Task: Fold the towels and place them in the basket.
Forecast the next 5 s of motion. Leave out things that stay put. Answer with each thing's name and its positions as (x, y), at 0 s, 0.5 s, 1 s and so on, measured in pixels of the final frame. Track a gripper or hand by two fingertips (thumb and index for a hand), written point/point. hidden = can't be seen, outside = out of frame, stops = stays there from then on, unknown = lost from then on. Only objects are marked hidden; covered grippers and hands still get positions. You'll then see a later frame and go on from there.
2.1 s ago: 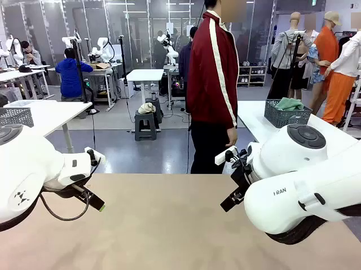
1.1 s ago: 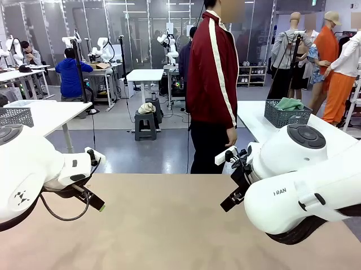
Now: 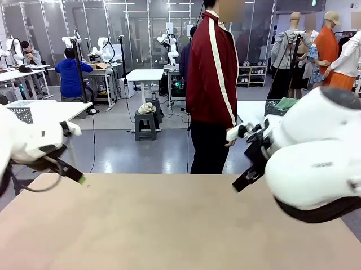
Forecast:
hand on the left: (234, 142)/(228, 146) (234, 142)/(228, 146) (234, 142)/(228, 146) (234, 142)/(228, 146) (234, 142)/(227, 146) (233, 142)/(227, 146) (232, 141)/(226, 145) (230, 140)/(224, 143) (226, 137)/(220, 141) (229, 136)/(223, 140) (255, 125)/(252, 130)
robot's left gripper: (83, 181)/(64, 170) (52, 146)/(33, 135) (49, 144)/(31, 133) (47, 140)/(28, 128) (1, 80)/outside outside outside outside outside stops
robot's right gripper: (256, 174)/(236, 188) (293, 140)/(270, 154) (296, 137)/(272, 152) (299, 129)/(274, 145) (335, 69)/(309, 87) outside/(353, 42) outside outside outside stops

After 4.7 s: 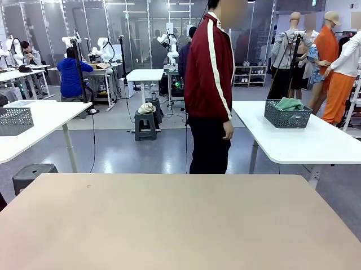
green towel with white tag: (289, 106) (289, 106) (287, 106) (281, 95) (275, 81) (270, 88) (265, 94) (262, 99) (262, 98) hidden hidden
dark gray plastic basket: (288, 114) (288, 114) (285, 113) (280, 103) (280, 86) (284, 80) (287, 77) (291, 94) (300, 130) (327, 136) (331, 136)
hand on the left: (231, 136)/(226, 140) (271, 118)/(270, 124) (294, 106)/(295, 114) (288, 96)/(289, 104) (285, 81)/(286, 87) (288, 76)/(290, 80) (291, 74)/(294, 78) (294, 90)/(296, 96) (294, 127)/(293, 134) (218, 159)/(213, 163) (224, 152)/(219, 156)
hand on the right: outside outside outside outside outside outside (271, 69)/(275, 71) (281, 78)/(286, 79) (288, 111)/(294, 113) (310, 116)/(322, 116) (300, 117)/(312, 114)

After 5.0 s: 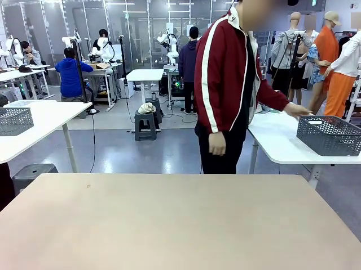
green towel with white tag: hidden (262, 98) (262, 96) (262, 94) (260, 94) (247, 103) (235, 112) (218, 129) (189, 147) (172, 150) (170, 151)
hand on the left: (224, 152)/(219, 156) (235, 149)/(228, 153) (240, 151)/(232, 156) (240, 156)/(232, 161) (240, 156)/(233, 160) (239, 133)/(234, 138) (237, 109)/(236, 116) (207, 118)/(205, 123) (165, 131)/(163, 135) (142, 127)/(140, 131) (123, 105)/(122, 110)
hand on the right: (300, 117)/(312, 114) (269, 115)/(276, 113) (257, 107)/(261, 105) (258, 94)/(262, 92) (257, 84)/(260, 82) (250, 84)/(253, 84) (243, 84)/(245, 86) (229, 97)/(229, 101) (208, 117)/(206, 123) (200, 125)/(197, 129) (217, 107)/(213, 112)

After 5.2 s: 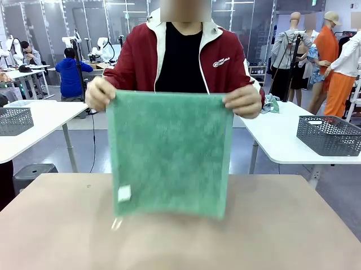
green towel with white tag: (170, 153) (164, 230) (166, 227) stops
hand on the left: (115, 92)/(113, 98) (127, 184)/(126, 192) (133, 185)/(131, 193) (133, 179)/(130, 189) (143, 175)/(139, 184) (155, 172)/(151, 179) (168, 168)/(163, 173) (211, 151)/(205, 156) (235, 147)/(227, 152) (240, 151)/(233, 156) outside
hand on the right: (227, 96)/(223, 101) (212, 187)/(208, 196) (210, 186)/(207, 194) (208, 180)/(212, 187) (210, 167)/(215, 174) (213, 152)/(216, 158) (217, 137)/(218, 143) (235, 115)/(239, 115) outside outside outside
robot's left gripper: outside outside outside outside outside (23, 57)/(31, 34) (42, 148)/(64, 116) (37, 172)/(63, 137) (37, 171)/(63, 137) (54, 217)/(73, 182) outside/(90, 234)
robot's right gripper: outside outside outside outside outside (303, 39)/(296, 65) (256, 120)/(262, 151) (251, 140)/(261, 171) (252, 140)/(261, 171) (241, 172)/(247, 202) (229, 213)/(233, 244)

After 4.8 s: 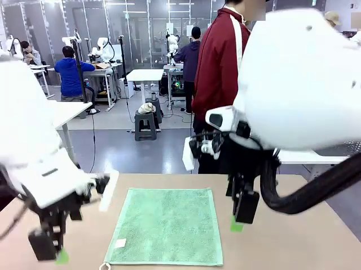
dark gray towel: hidden (261, 98) (269, 84) (264, 89) (258, 101) (262, 110) (274, 110) (291, 99) (286, 112) (279, 122) (272, 122)
hand on the left: outside outside (255, 111)/(253, 118) (260, 92)/(261, 98) (265, 87)/(266, 93) (271, 99)/(271, 106) (287, 93)/(287, 99) (308, 74)/(309, 80) (289, 98)/(289, 105) (271, 119)/(269, 125) (267, 117)/(265, 124)
hand on the right: outside (272, 88)/(278, 86) (267, 66)/(270, 68) (263, 62)/(266, 65) (263, 70)/(267, 72) outside outside (286, 70)/(290, 73) outside outside outside
robot's left gripper: (63, 258)/(79, 220) outside/(109, 238) outside/(115, 239) outside/(116, 240) outside/(115, 240) outside/(113, 248) outside/(112, 249) outside/(114, 249) outside/(114, 247) outside/(113, 249) outside/(114, 249)
robot's right gripper: (230, 198)/(234, 228) (224, 232)/(228, 265) (212, 247)/outside (212, 250)/outside (214, 251)/outside (215, 253)/outside (215, 250)/outside (217, 250)/outside (219, 253)/outside (218, 255)/outside (217, 255)/outside

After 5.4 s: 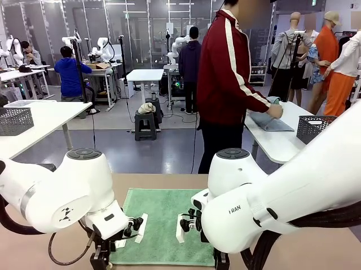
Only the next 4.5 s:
green towel with white tag: (167, 227) (167, 227) (167, 227) (167, 227) (167, 222) (167, 218) (168, 214) (168, 209) stops
dark gray towel: (271, 120) (273, 122) (273, 122) (274, 122) (272, 119) (270, 115) (269, 111) hidden hidden hidden
hand on the left: (281, 109)/(280, 116) (293, 111)/(290, 118) (295, 118)/(292, 125) (298, 121)/(295, 129) outside outside outside outside outside outside
hand on the right: outside outside (257, 110)/(262, 112) (259, 111)/(264, 114) (262, 107)/(267, 109) (265, 104)/(270, 104) (267, 100)/(273, 100) outside outside outside
robot's left gripper: (108, 269)/(113, 254) (111, 259)/(112, 258) (111, 259)/(112, 257) (111, 259)/(112, 257) (113, 250)/(114, 248) (113, 231)/(114, 229) (117, 215)/(118, 214) (122, 193)/(123, 192) (124, 191)/(125, 190) (126, 188)/(126, 187)
robot's right gripper: (217, 260)/outside (216, 264)/(216, 264) (216, 263)/(216, 264) (216, 263)/(216, 264) (216, 258)/(216, 259) (218, 241)/(218, 243) (217, 221)/(217, 222) (213, 193)/(213, 194) (210, 189)/(210, 190) (209, 189)/(209, 190)

